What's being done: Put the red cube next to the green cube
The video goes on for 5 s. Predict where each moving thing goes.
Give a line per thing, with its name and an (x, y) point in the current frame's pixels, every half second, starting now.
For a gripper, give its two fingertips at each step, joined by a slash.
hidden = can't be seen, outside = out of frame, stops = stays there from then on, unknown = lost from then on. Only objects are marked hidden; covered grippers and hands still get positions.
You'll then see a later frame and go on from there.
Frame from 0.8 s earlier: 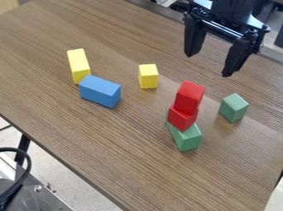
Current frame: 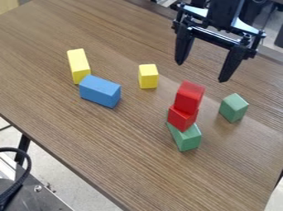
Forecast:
red cube: (189, 97) (189, 97) (189, 97) (190, 97) (190, 97) (190, 98) (193, 100) (211, 82) (231, 74) (228, 73) (227, 74)
black robot gripper: (179, 64)/(222, 81) (179, 75)/(222, 91) (177, 85)/(220, 100) (172, 83)/(214, 97) (172, 82)/(212, 96) (179, 85)/(215, 98) (185, 89)/(211, 98) (204, 69)/(229, 81) (227, 61)/(249, 74) (224, 62)/(243, 74) (223, 63)/(241, 74)

